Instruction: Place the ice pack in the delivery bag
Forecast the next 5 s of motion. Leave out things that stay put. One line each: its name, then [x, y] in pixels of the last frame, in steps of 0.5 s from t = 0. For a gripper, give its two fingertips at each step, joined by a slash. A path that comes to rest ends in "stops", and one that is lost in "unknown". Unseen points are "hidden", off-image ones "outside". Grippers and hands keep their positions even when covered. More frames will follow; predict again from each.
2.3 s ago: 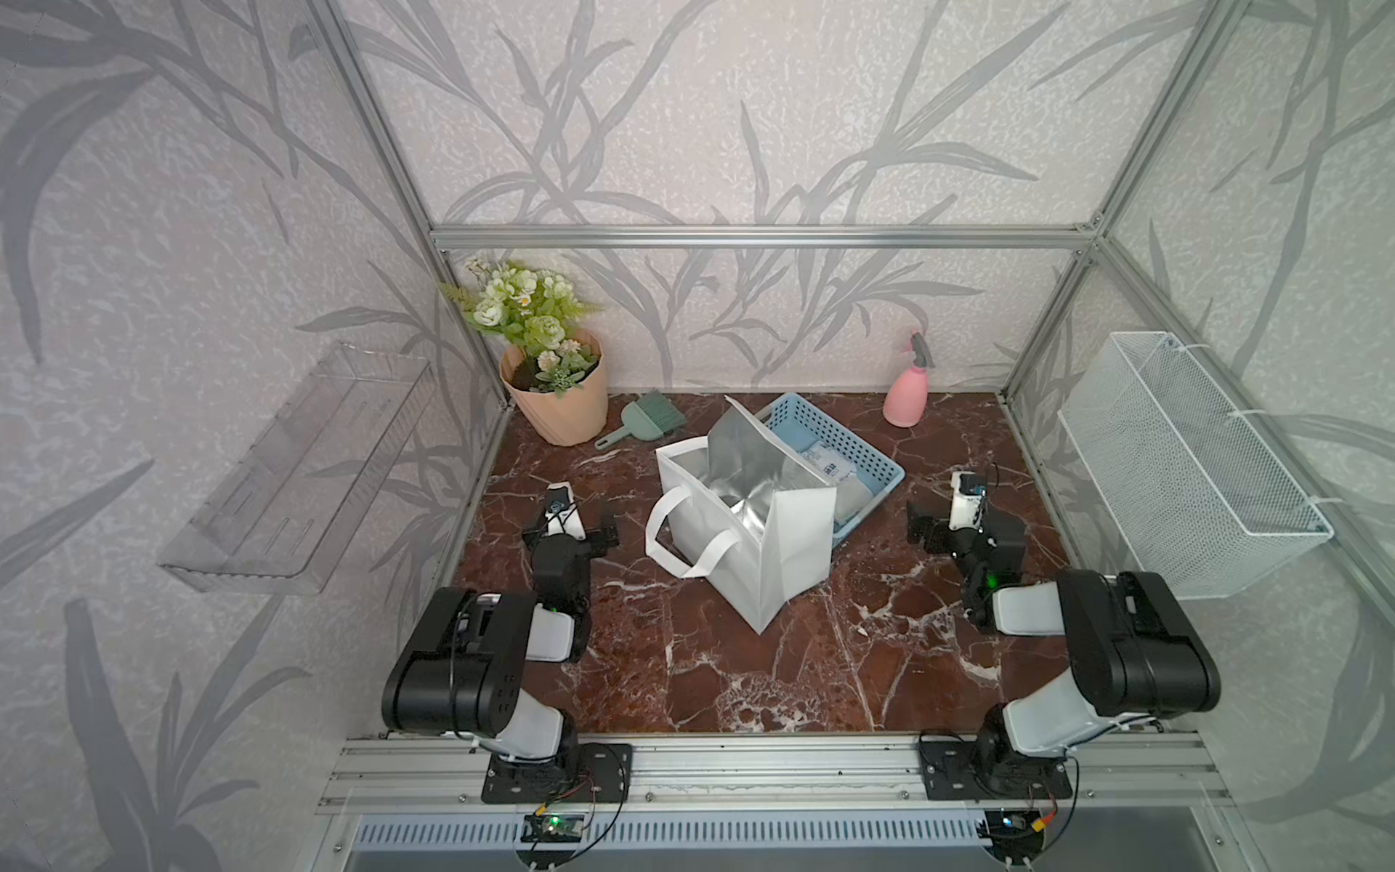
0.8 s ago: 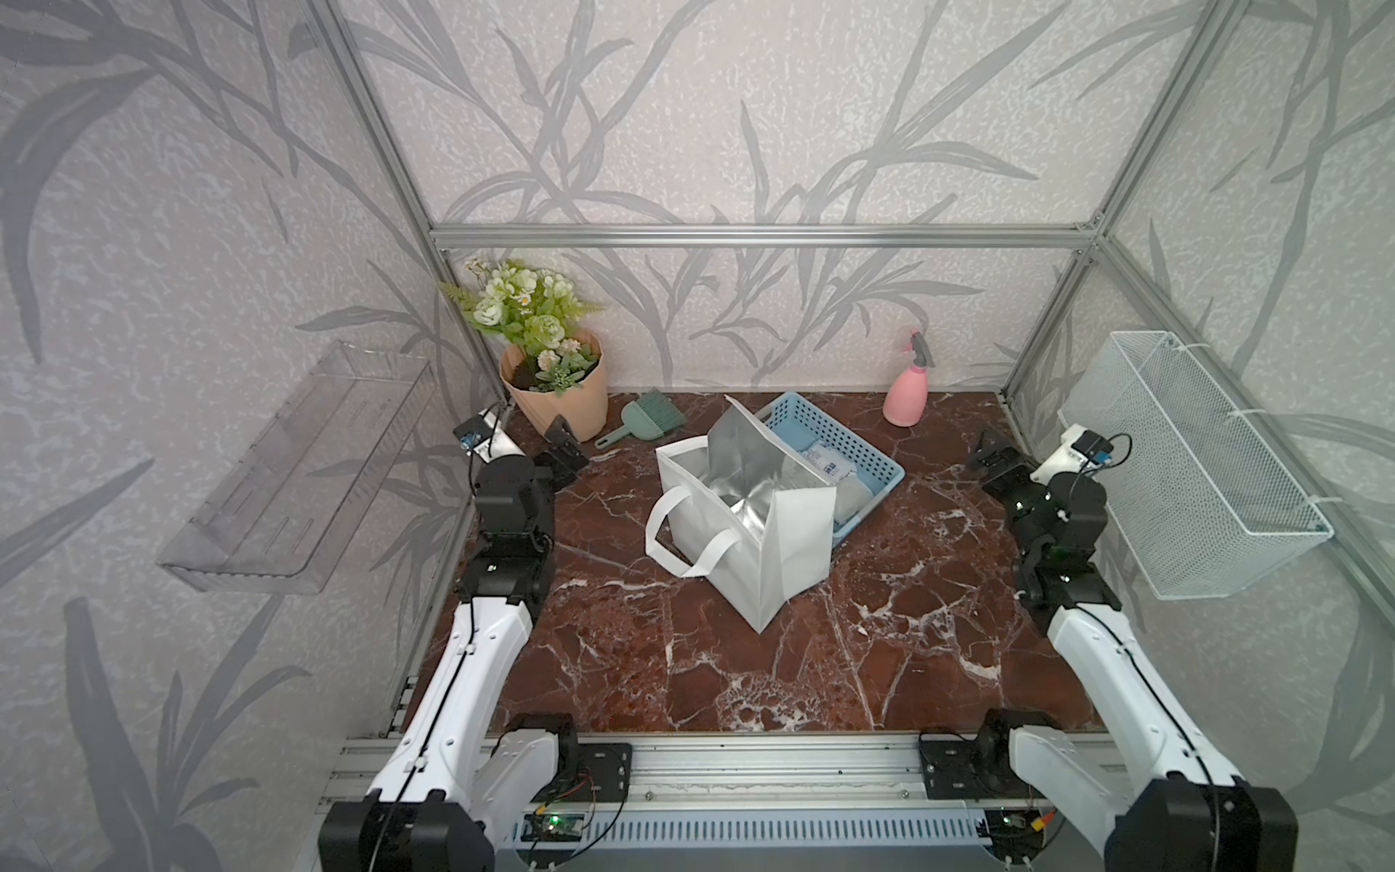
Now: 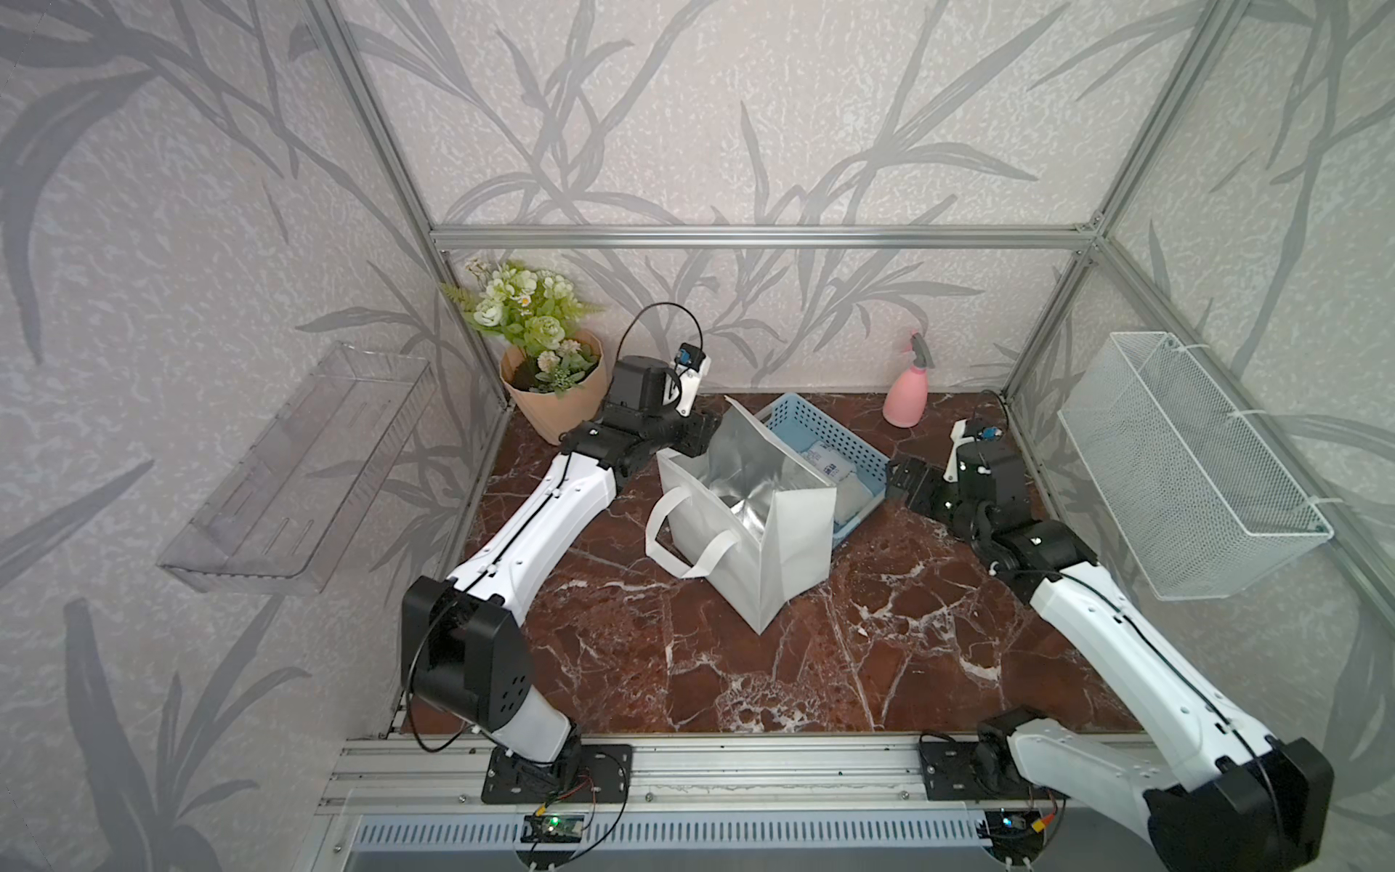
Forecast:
white insulated delivery bag: [743, 514] [723, 505] [704, 495] [694, 504] stops
blue plastic basket: [824, 467] [817, 468] [810, 468] [847, 502] [877, 528] stops
white ice pack: hidden hidden [802, 484] [841, 518] [872, 543] [871, 545] [866, 541] [868, 538] [876, 541] [862, 542] [859, 543]
white ice pack: [850, 495] [844, 499] [838, 503] [881, 520] [914, 533] stops
ice pack with blue print: [828, 464] [826, 464] [824, 464] [845, 489] [861, 508] stops
robot's left gripper: [692, 407]/[721, 419] [705, 426]/[705, 426] [662, 426]/[662, 427] [648, 424]/[649, 424] [653, 424]/[654, 424] [628, 451]/[629, 451] [629, 464]/[630, 464] stops
robot's right gripper: [888, 465]/[939, 486] [883, 471]/[935, 491] [828, 479]/[865, 492] [852, 501]/[888, 519] [883, 517]/[924, 532] [858, 534]/[902, 546] [856, 544]/[881, 551] [864, 505]/[893, 512] [847, 533]/[890, 534] [830, 552]/[872, 548] [836, 554]/[867, 549]

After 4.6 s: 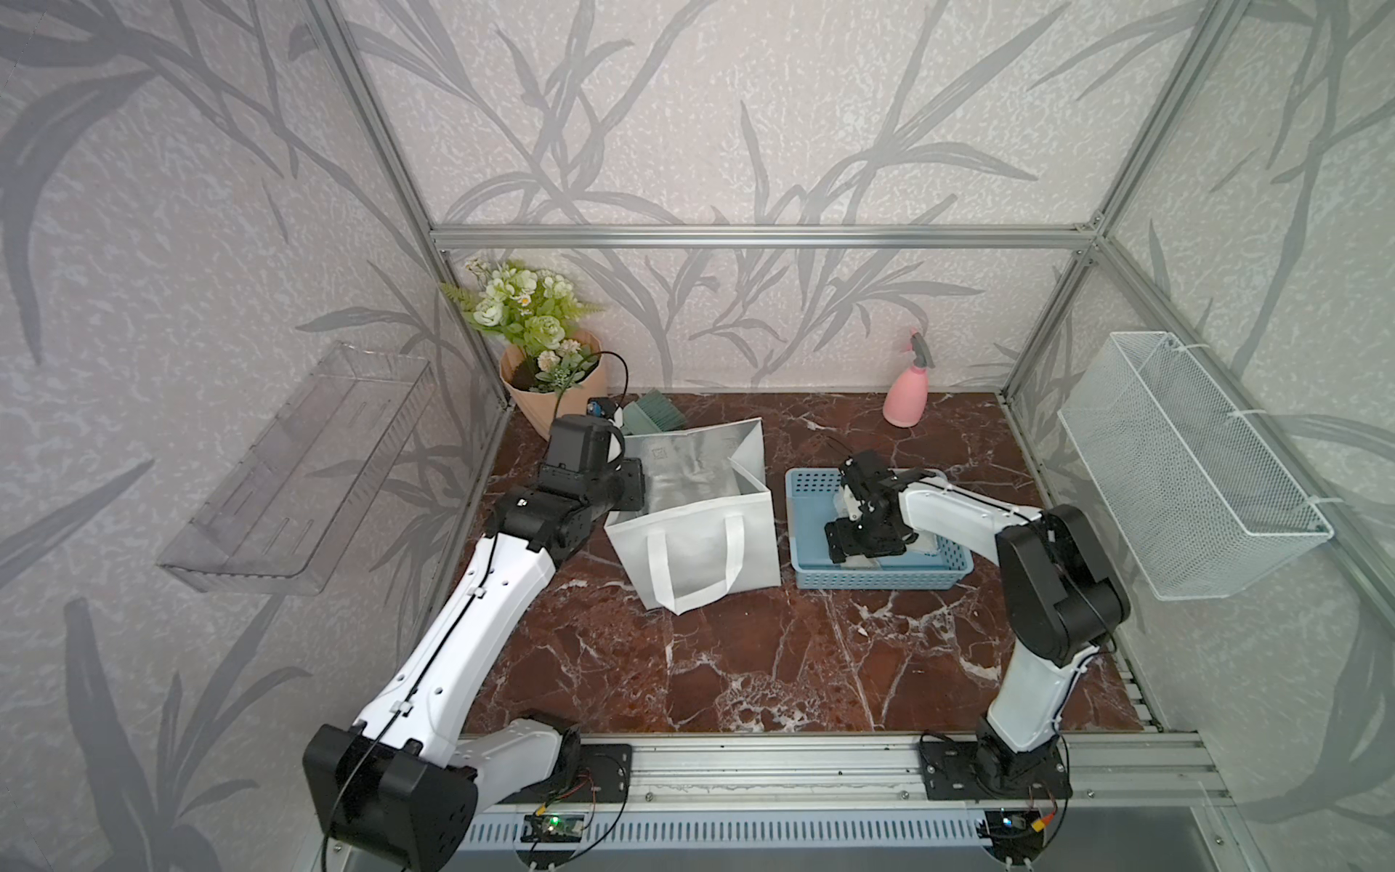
white insulated delivery bag: [695, 512] [695, 512] [697, 512] [703, 524] [706, 544] [705, 538] stops
white ice pack: [859, 543] [859, 543] [850, 451] [721, 454] [691, 512] [694, 478] [693, 496] hidden hidden hidden hidden
robot's right gripper: [832, 556]/[873, 551] [836, 553]/[867, 549] [828, 465]/[861, 460] [690, 481]/[711, 452] [692, 551]/[709, 522] [681, 513]/[701, 487] [684, 519]/[704, 494] [691, 575]/[714, 543] [710, 490]/[748, 456] [836, 453]/[884, 457] [881, 506]/[929, 519]

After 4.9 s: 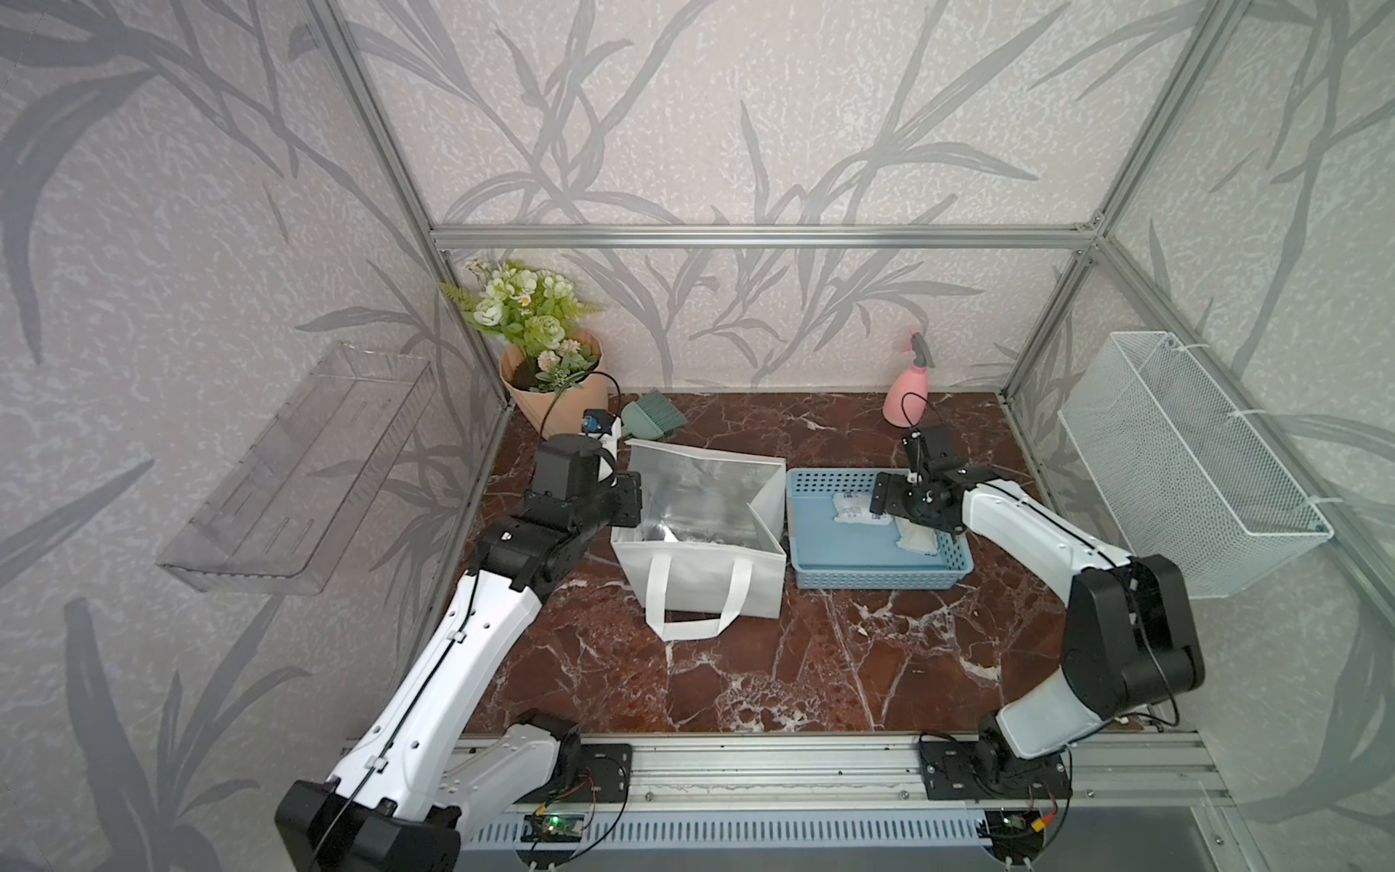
white ice pack: [915, 530] [911, 530] [912, 526] [876, 482] [804, 419] hidden hidden hidden hidden hidden hidden
robot's right gripper: [877, 499]/[926, 513] [882, 525]/[927, 536] [887, 527]/[912, 533] [886, 487]/[911, 493] [734, 441]/[753, 423] [681, 541]/[694, 520] [698, 577]/[717, 551] [687, 533]/[716, 497] [783, 438]/[835, 418] [839, 492]/[880, 519] [847, 490]/[877, 528]

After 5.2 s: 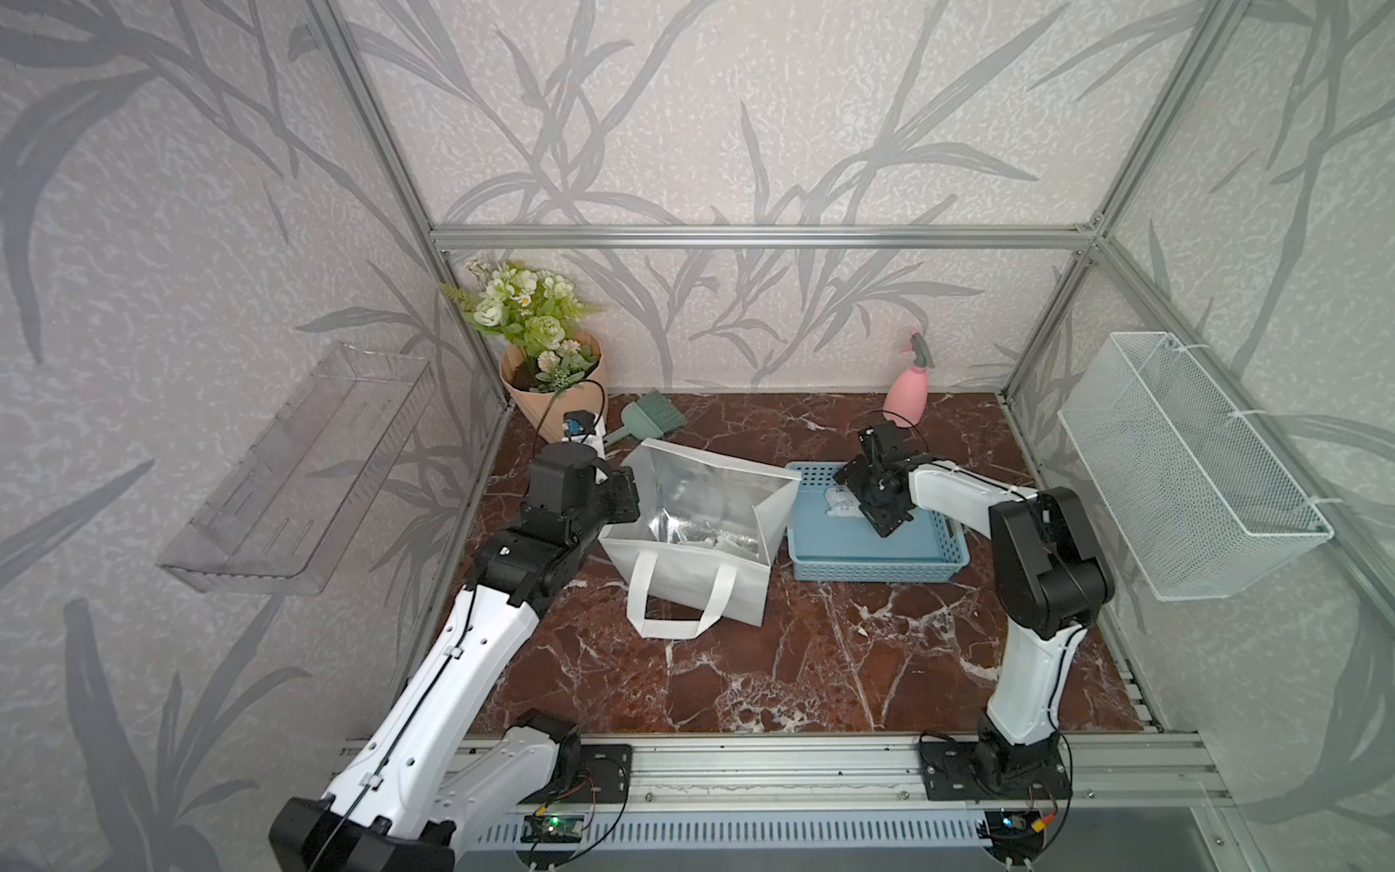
ice pack with blue print: [852, 501] [852, 505] [859, 521] [859, 521] [859, 504] [848, 477] [807, 502] [809, 504] [809, 506] [828, 512] [830, 514]
robot's right gripper: [843, 482]/[874, 521] [852, 498]/[884, 522] [845, 514]/[888, 534] [845, 514]/[875, 526] [849, 510]/[878, 521] [852, 458]/[877, 469] [820, 414]/[842, 420] [807, 469]/[844, 481] [786, 496]/[830, 504] [803, 512]/[845, 513] [804, 514]/[835, 512]

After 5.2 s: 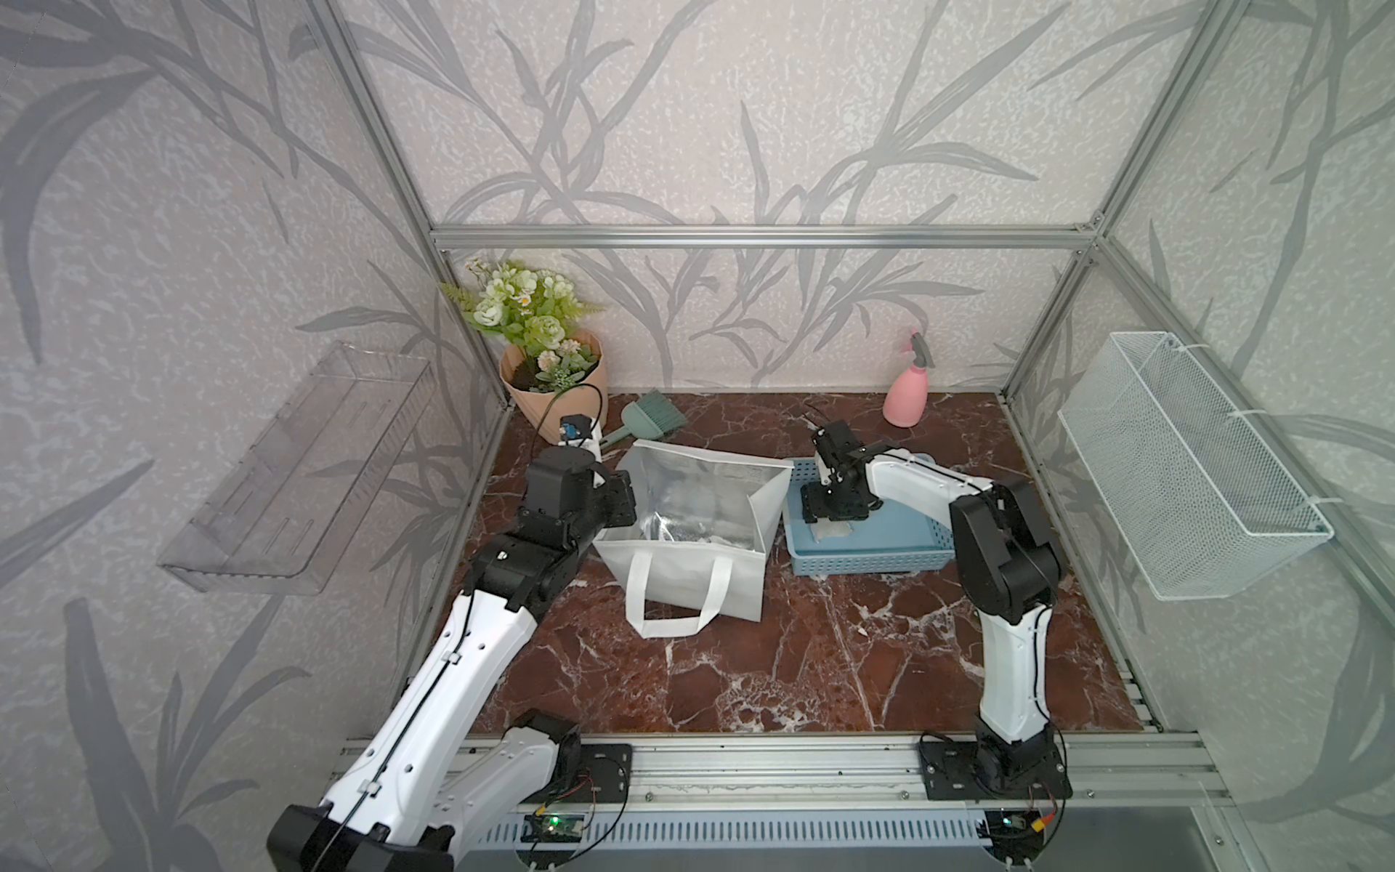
white insulated delivery bag: [693, 534] [693, 534] [692, 534] [693, 535] [694, 535] [692, 534] [692, 532] [708, 524] [725, 517] [740, 511] [748, 507]
blue plastic basket: [872, 514] [872, 514] [870, 514] [868, 514] [868, 514] [868, 514] [868, 514] [870, 513] [880, 508] [890, 502] [896, 499]
ice pack with blue print: [830, 514] [805, 459] [728, 429] hidden hidden hidden hidden hidden hidden hidden [750, 519]
robot's left gripper: [617, 476]/[618, 476] [618, 476]/[618, 476] [620, 475]/[621, 475] [621, 476]/[622, 476] [621, 475]/[622, 475] [610, 477]/[611, 477] [606, 476]/[607, 476] [616, 480]/[616, 480] [671, 499]/[671, 498] [649, 492]/[681, 481] [669, 441]/[702, 449]
robot's right gripper: [806, 515]/[839, 514] [820, 464]/[855, 466] [687, 445]/[714, 419] [683, 547]/[704, 518] [682, 544]/[711, 508] [734, 472]/[770, 447] [743, 513]/[773, 502] [786, 478]/[787, 478] [816, 451]/[817, 451] [813, 437]/[814, 437] [804, 436]/[805, 436]

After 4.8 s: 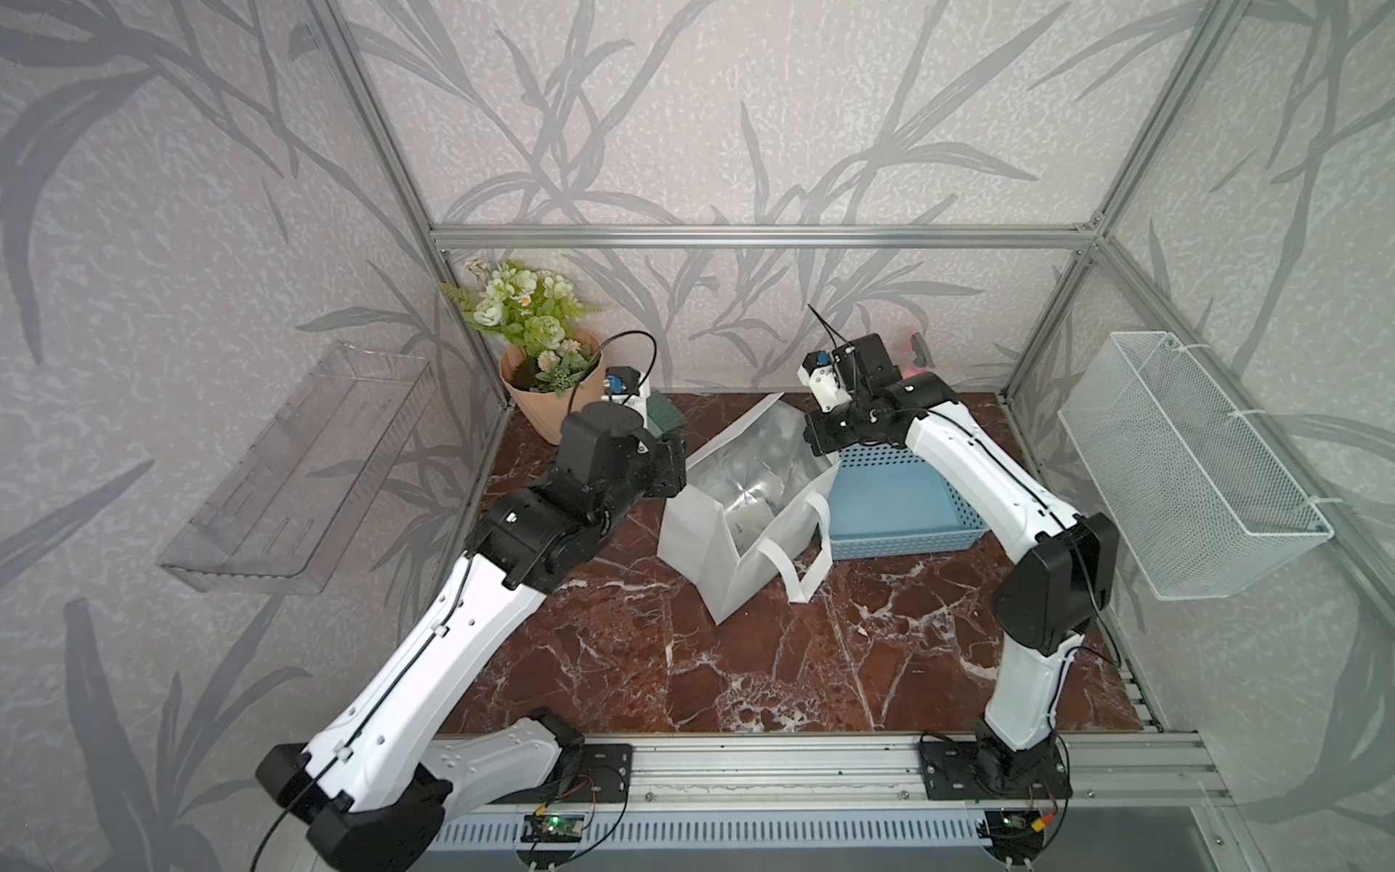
robot's left gripper: [646, 440]/[685, 441] [680, 433]/[708, 443] [685, 440]/[711, 452] [697, 448]/[720, 459] [704, 447]/[729, 461] [704, 442]/[717, 448] [701, 441]/[714, 448] [703, 449]/[704, 449] stops
robot's right gripper: [807, 436]/[808, 436] [799, 437]/[800, 437] [794, 437]/[795, 437] [788, 440]/[789, 439] [787, 438]/[788, 438] [784, 439]/[785, 438] [783, 438]/[784, 438] [782, 439]/[783, 438] [773, 431]/[776, 429] [772, 453]/[789, 440] [714, 474]/[729, 453]

